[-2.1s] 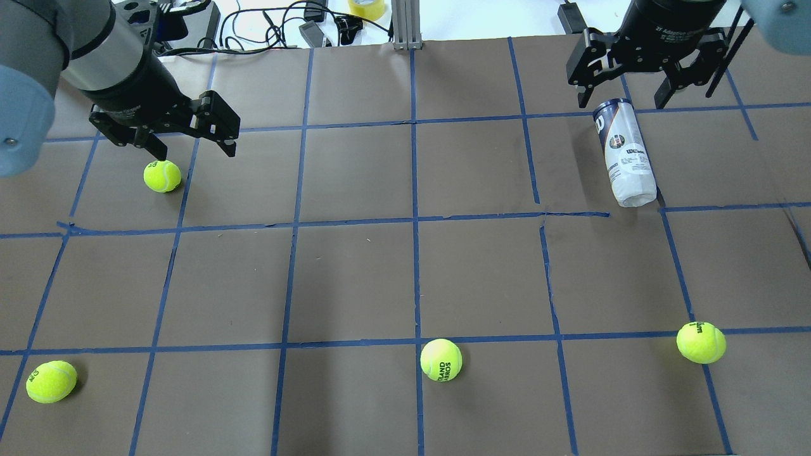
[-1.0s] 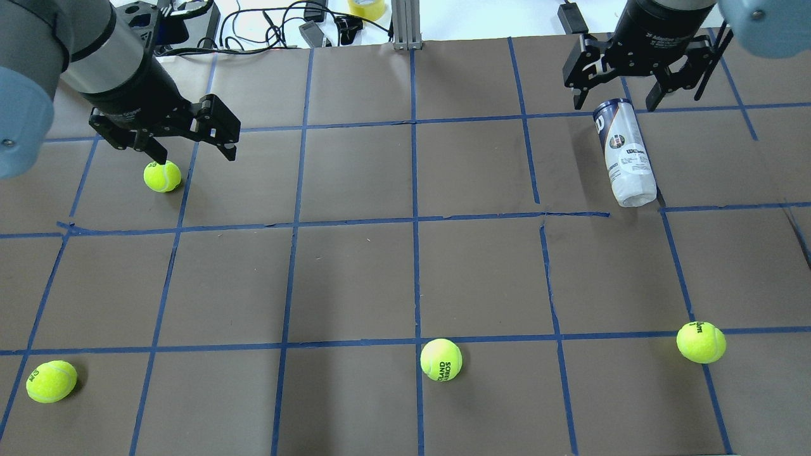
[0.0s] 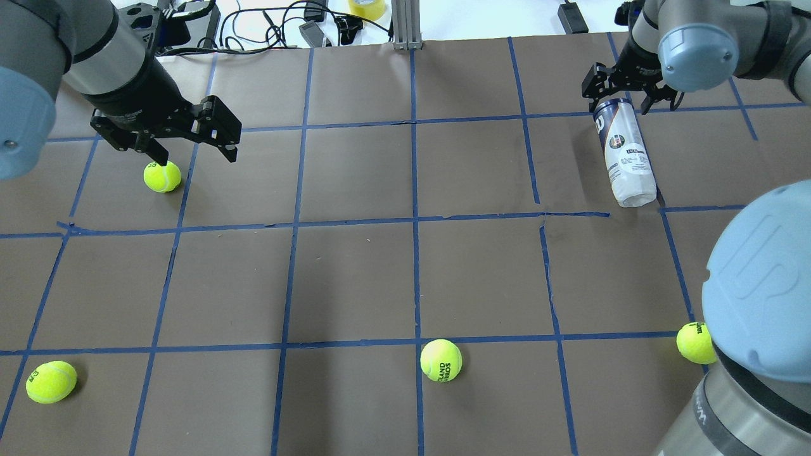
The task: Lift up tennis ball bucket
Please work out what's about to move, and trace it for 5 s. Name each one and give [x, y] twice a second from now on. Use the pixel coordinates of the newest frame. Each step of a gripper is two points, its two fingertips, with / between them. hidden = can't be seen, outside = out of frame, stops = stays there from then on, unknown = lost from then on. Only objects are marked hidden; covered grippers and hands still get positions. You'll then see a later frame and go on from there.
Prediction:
white and blue tennis ball can: [625, 152] [625, 152] [625, 152] [622, 153] [623, 153] [612, 140] [545, 147] [478, 154] [418, 164] [381, 182] [360, 198]
robot's left gripper: [169, 161]/[232, 157] [169, 161]/[232, 157] [169, 161]/[232, 157] [169, 161]/[232, 157] [170, 161]/[232, 157] [171, 162]/[233, 158] [169, 161]/[232, 157] [134, 154]/[200, 149] [95, 145]/[161, 140] [88, 139]/[155, 135] [89, 138]/[156, 134]
robot's right gripper: [594, 107]/[642, 109] [601, 129]/[645, 129] [598, 141]/[642, 141] [598, 146]/[639, 145] [602, 151]/[632, 149] [596, 138]/[616, 136] [533, 136]/[552, 129] [457, 159]/[471, 146] [401, 177]/[408, 157] [364, 200]/[368, 178] [351, 216]/[354, 191]

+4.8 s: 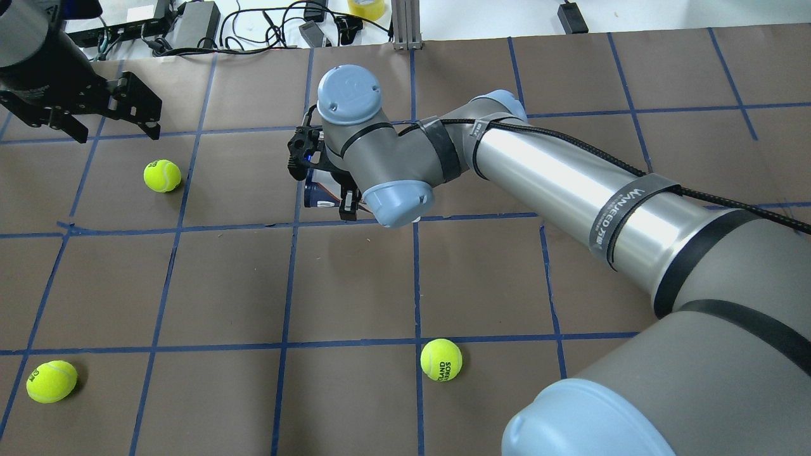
robot's left gripper: [89, 138]/[156, 134] [91, 138]/[157, 135] [92, 139]/[159, 136] [92, 141]/[159, 137] [123, 144]/[183, 138] [178, 156]/[227, 150] [245, 167]/[281, 159] [278, 181]/[308, 167] [296, 187]/[322, 170] [303, 200]/[328, 182] [308, 205]/[331, 188]
robot's right gripper: [351, 213]/[355, 190] [351, 221]/[355, 191] [342, 209]/[349, 166] [375, 163]/[387, 118] [438, 113]/[459, 69] [528, 99]/[563, 63] [544, 98]/[597, 73] [570, 94]/[639, 84] [577, 94]/[648, 85] stops

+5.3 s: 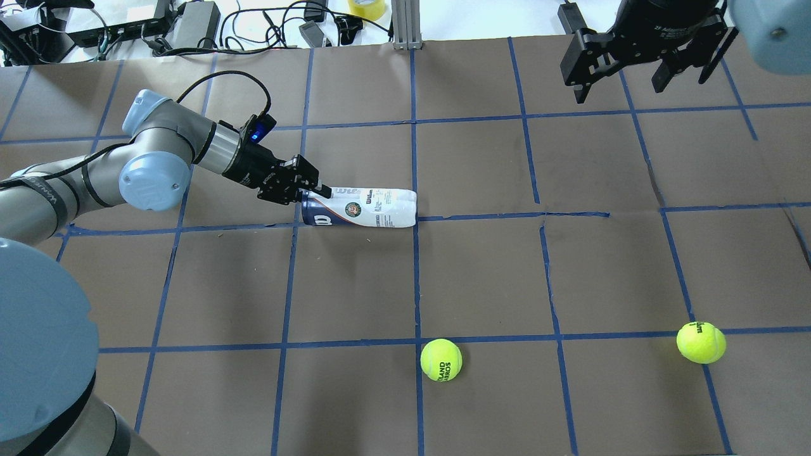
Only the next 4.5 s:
white and blue tennis ball can: [359, 208] [356, 197] [342, 173] [325, 147] [316, 126] [319, 118] stops
robot's left gripper: [315, 203]/[330, 193] [318, 186]/[324, 181] [315, 127]/[317, 126] [311, 99]/[311, 99] [315, 84]/[315, 84] [324, 86]/[325, 86] [326, 94]/[341, 94] [298, 90]/[349, 91] [234, 80]/[294, 82] [165, 110]/[228, 111]
robot's right gripper: [581, 97]/[653, 87] [582, 111]/[654, 101] [583, 113]/[655, 103] [583, 120]/[654, 110] stops

